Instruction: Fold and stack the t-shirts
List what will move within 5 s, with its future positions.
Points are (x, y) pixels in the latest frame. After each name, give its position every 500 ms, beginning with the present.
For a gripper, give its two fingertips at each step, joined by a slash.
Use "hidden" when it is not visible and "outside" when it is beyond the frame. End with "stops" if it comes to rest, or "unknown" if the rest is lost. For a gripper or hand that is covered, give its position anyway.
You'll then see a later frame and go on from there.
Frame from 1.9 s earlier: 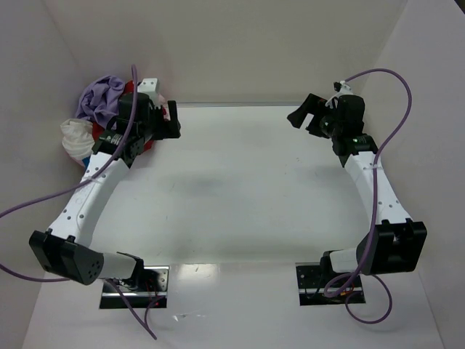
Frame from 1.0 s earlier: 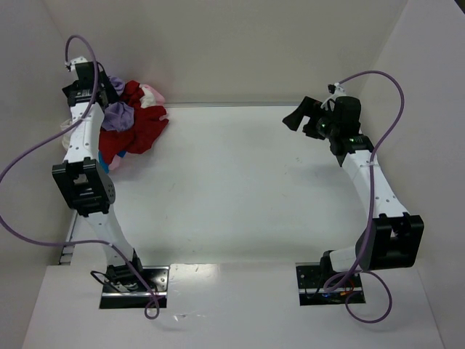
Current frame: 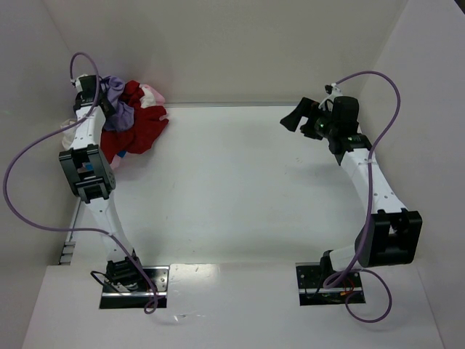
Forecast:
purple t-shirt: (106, 104) (146, 121) (187, 139) (203, 142) (202, 135) (202, 134) (204, 140) (211, 146) (230, 156) (235, 160) (236, 159)
left gripper: (113, 113)/(77, 111) (154, 111)/(131, 110) (194, 108)/(184, 110) (221, 104)/(216, 107) (237, 99)/(232, 102) (246, 99)/(241, 103) (241, 108)/(236, 111) (241, 127)/(234, 134) (255, 166)/(242, 185) (270, 184)/(256, 209) (268, 185)/(259, 195)
right gripper: (282, 124)/(302, 134) (274, 115)/(297, 125) (267, 106)/(291, 116) (258, 114)/(283, 125) (248, 135)/(275, 146) (245, 143)/(269, 156) (251, 133)/(264, 146) (256, 125)/(261, 135) (266, 118)/(270, 130) (271, 114)/(273, 128) (272, 112)/(274, 127)

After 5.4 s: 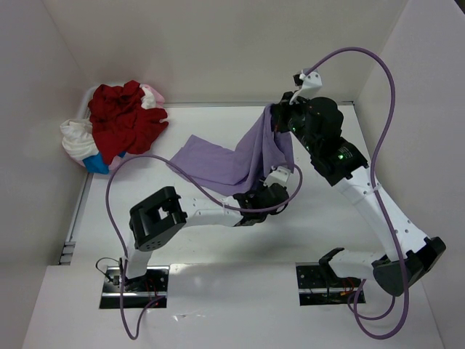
purple t-shirt: (236, 158) (246, 137) (258, 112) (257, 113) (240, 138) (225, 162) (230, 168) (235, 174) (239, 178) stops
left gripper: (267, 186)/(262, 185) (242, 148)/(237, 148) (213, 105)/(208, 107) (204, 85)/(200, 88) (216, 85)/(211, 88) (226, 85)/(221, 88) (209, 91)/(199, 94) (192, 97)/(178, 100) (179, 109)/(160, 114) (175, 140)/(156, 152) (172, 164)/(154, 180)
right gripper: (272, 111)/(275, 127) (296, 105)/(297, 118) (324, 98)/(323, 108) (327, 108)/(326, 117) (301, 135)/(302, 141) (275, 161)/(279, 165) (270, 158)/(279, 162) (264, 156)/(278, 159) (258, 153)/(276, 155) (251, 149)/(268, 151) (246, 146)/(263, 147)

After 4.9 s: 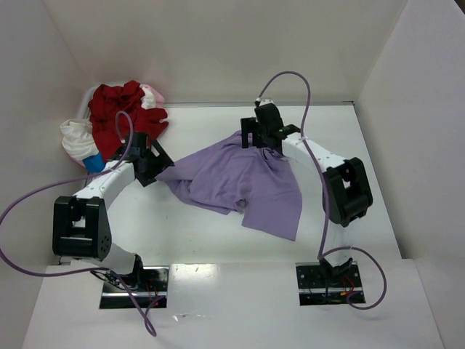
left gripper: (173, 164)/(153, 181) (169, 163)/(157, 175) (165, 162)/(161, 169) (172, 155)/(161, 162) (182, 147)/(160, 155) (178, 147)/(157, 155) (170, 151)/(156, 156) (162, 154)/(155, 158) (171, 158)/(164, 161) (189, 174)/(182, 175) (204, 190)/(197, 190)
right gripper: (245, 147)/(262, 148) (249, 144)/(267, 145) (254, 142)/(273, 143) (255, 142)/(274, 143) (256, 143)/(275, 144) (256, 144)/(275, 144) (256, 144)/(275, 145) (256, 145)/(275, 145) (256, 146)/(275, 147) (259, 145)/(278, 147) (261, 144)/(280, 146)

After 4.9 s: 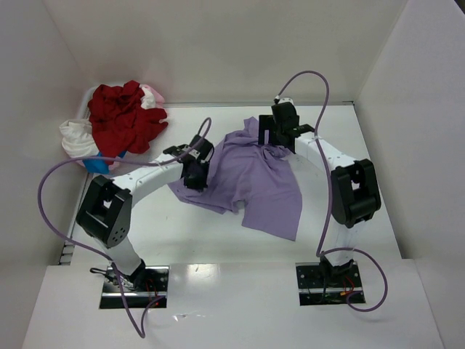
purple t-shirt: (246, 179) (246, 179) (246, 180) (247, 180) (247, 180) (247, 180) (247, 180) (247, 180) (246, 180) (242, 178) (235, 175)
left gripper: (203, 189)/(196, 189) (205, 192)/(198, 192) (208, 196)/(200, 195) (211, 202)/(200, 199) (214, 206)/(200, 202) (214, 206)/(197, 202) (213, 206)/(194, 201) (210, 210)/(196, 204) (208, 204)/(202, 202) (201, 173)/(196, 173) (187, 152)/(182, 153)

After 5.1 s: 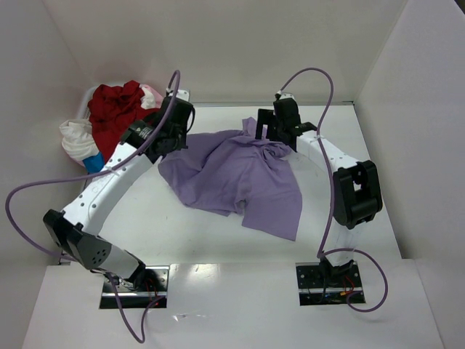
purple t-shirt: (234, 174) (230, 178) (235, 185) (235, 184) (235, 189) (235, 191) (236, 192) (236, 192) (236, 191) (233, 180) (228, 163)
left gripper: (184, 148)/(179, 150) (166, 148)/(161, 150) (170, 164)/(164, 166) (169, 165)/(163, 167) (169, 165)/(163, 167) (170, 166)/(164, 167) (172, 167)/(166, 168) (173, 167)/(167, 169) (172, 167)/(166, 168) (165, 154)/(160, 156) (148, 124)/(143, 126)
right gripper: (258, 139)/(278, 141) (256, 136)/(276, 139) (253, 143)/(273, 145) (264, 143)/(269, 145) (264, 145)/(269, 148) (262, 160)/(282, 163) (264, 160)/(283, 162) (261, 165)/(276, 165) (262, 159)/(269, 160) (266, 126)/(270, 128) (280, 108)/(284, 113)

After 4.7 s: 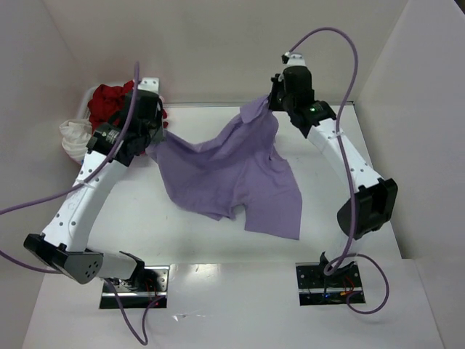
purple t-shirt: (231, 171) (226, 158) (222, 176) (221, 182) stops
left gripper: (160, 142)/(155, 144) (140, 113)/(136, 116) (146, 122)/(142, 125) (150, 126)/(145, 129) (152, 129)/(147, 132) (153, 130)/(149, 133) (154, 131)/(149, 134) (154, 131)/(150, 134) (155, 133)/(151, 135) stops
right gripper: (270, 106)/(273, 110) (287, 108)/(291, 114) (262, 153)/(278, 156) (258, 177)/(277, 180) (260, 194)/(279, 200) (261, 199)/(275, 206) (262, 198)/(270, 202) (257, 187)/(262, 189) (249, 174)/(262, 180) (255, 179)/(270, 185) (254, 187)/(269, 193)

